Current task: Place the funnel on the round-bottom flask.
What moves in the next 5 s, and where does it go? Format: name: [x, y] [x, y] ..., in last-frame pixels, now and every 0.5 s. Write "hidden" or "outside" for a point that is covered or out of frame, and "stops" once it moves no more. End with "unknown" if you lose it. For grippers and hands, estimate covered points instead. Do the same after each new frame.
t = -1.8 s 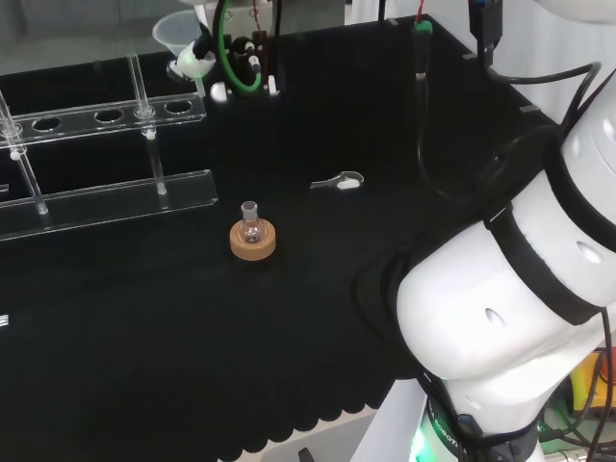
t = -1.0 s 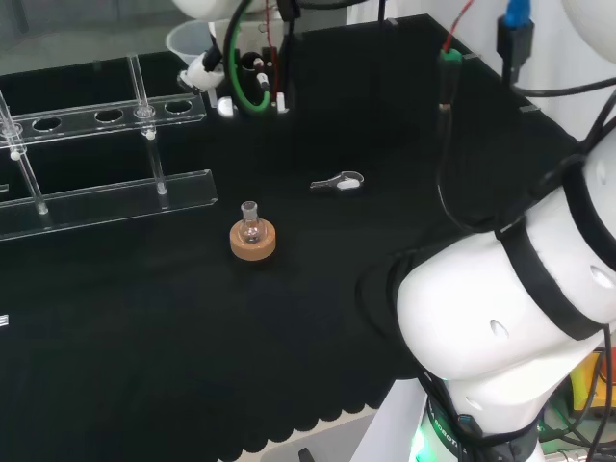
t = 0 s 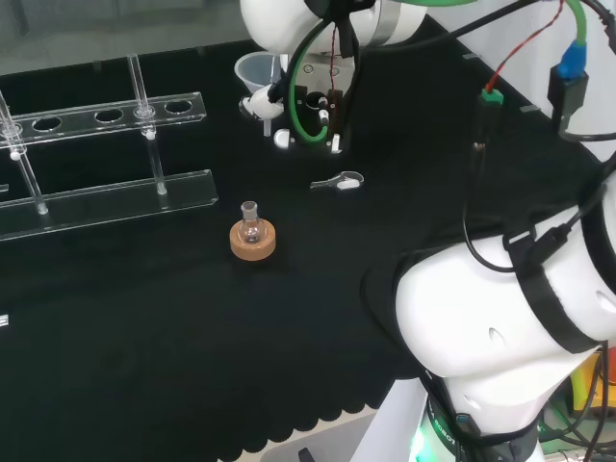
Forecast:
translucent plastic funnel: [261, 81] [269, 102] [254, 108] [243, 118] [237, 132] [236, 145] [239, 154] [244, 156] [243, 158] stops
robot's hand: [276, 99] [282, 120] [269, 125] [255, 134] [253, 148] [249, 162] [250, 169] [259, 170] [258, 171] [257, 171] [254, 174]

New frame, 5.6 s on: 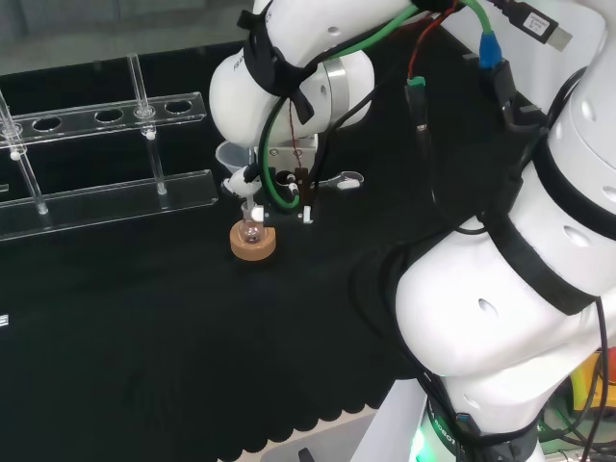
translucent plastic funnel: [241, 165] [235, 169] [235, 173] [237, 176] [238, 179] [239, 182] [240, 184] [241, 186] stops
robot's hand: [256, 179] [249, 182] [249, 186] [251, 188] [254, 191] [258, 198] [255, 202] [255, 195] [253, 191] [246, 183] [237, 165]

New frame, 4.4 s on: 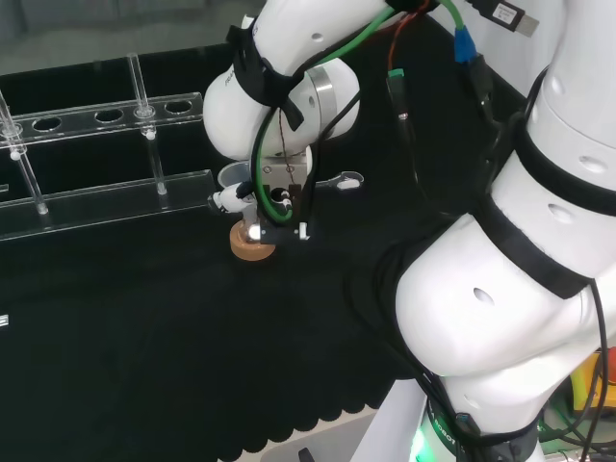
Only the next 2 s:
robot's hand: [241, 178] [238, 167] [231, 141] [232, 93] [234, 81]

